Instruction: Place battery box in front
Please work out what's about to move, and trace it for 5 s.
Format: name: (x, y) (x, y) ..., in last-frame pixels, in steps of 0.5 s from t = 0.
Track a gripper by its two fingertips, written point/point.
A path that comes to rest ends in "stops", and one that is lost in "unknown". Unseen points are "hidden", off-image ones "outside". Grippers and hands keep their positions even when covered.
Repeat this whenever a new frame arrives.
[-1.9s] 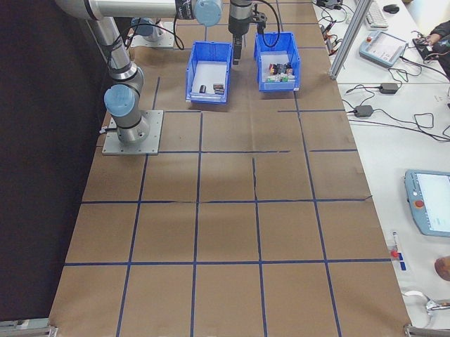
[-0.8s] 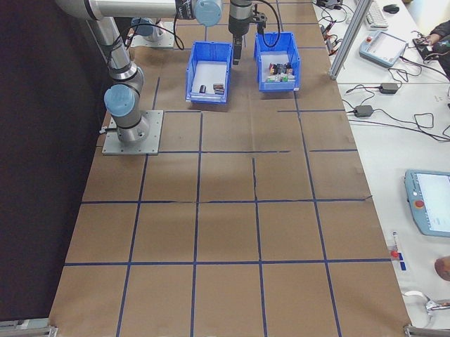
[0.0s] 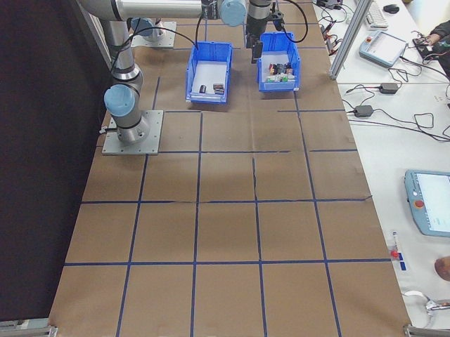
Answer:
blue bin with dark batteries: (209, 72) (209, 72) (209, 72) (209, 72) (209, 72) (209, 72) (209, 72) (212, 69) (219, 62) (226, 55) (241, 47)
blue bin with colourful buttons: (277, 62) (277, 62) (277, 62) (277, 62) (277, 62) (277, 62) (278, 61) (283, 65) (289, 74) (294, 83) (288, 95)
robot's left gripper: outside outside/(218, 3) (185, 19)/(201, 23) (180, 40)/(197, 41) (183, 52)/(200, 52) (182, 57)/(199, 58) (185, 61)/(196, 63) (192, 64)/(192, 64) (197, 58)/(197, 58) (208, 43)/(208, 43) (223, 32)/(223, 32)
robot's right gripper: (249, 49)/(253, 63) (258, 44)/(272, 55) (264, 37)/(283, 42) (258, 35)/(276, 36) (250, 41)/(267, 42) (255, 51)/(270, 50) (262, 55)/(264, 55) (266, 51)/(266, 51) (273, 51)/(273, 51) (278, 64)/(278, 64) (264, 88)/(264, 88)

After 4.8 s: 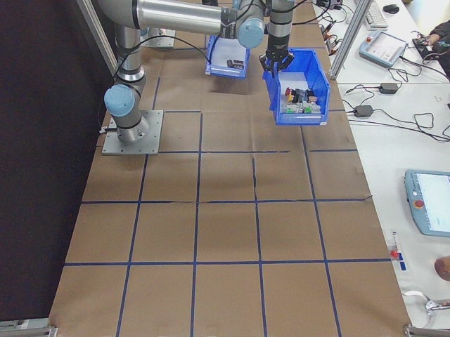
blue bin with dark batteries: (229, 51) (252, 42) (278, 47) (293, 61) (292, 70) (288, 71) stops
blue bin with colourful buttons: (297, 87) (278, 104) (262, 111) (247, 111) (233, 104) (223, 90) (215, 83) (215, 78) stops
robot's left gripper: (215, 37)/(215, 37) (234, 29)/(234, 29) (260, 38)/(260, 38) (280, 54)/(281, 54) (271, 61)/(276, 60) (268, 55)/(280, 54) (262, 35)/(276, 34) (247, 3)/(260, 8) outside outside outside
robot's right gripper: (274, 76)/(274, 76) (253, 96)/(253, 96) (237, 102)/(237, 102) (225, 102)/(226, 102) (212, 95)/(213, 95) (204, 81)/(205, 81) (197, 74)/(197, 74) (195, 69)/(196, 69) (194, 66)/(201, 65) (188, 64)/(205, 63) (190, 60)/(208, 58)

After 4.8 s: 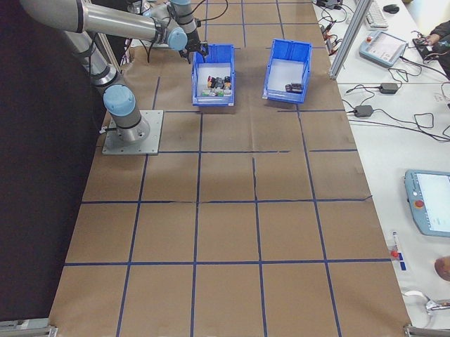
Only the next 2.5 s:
robot's right gripper: (189, 62)/(206, 61) (192, 59)/(210, 59) (205, 54)/(219, 62) (230, 43)/(236, 57) (237, 48)/(238, 62) (238, 55)/(237, 69)

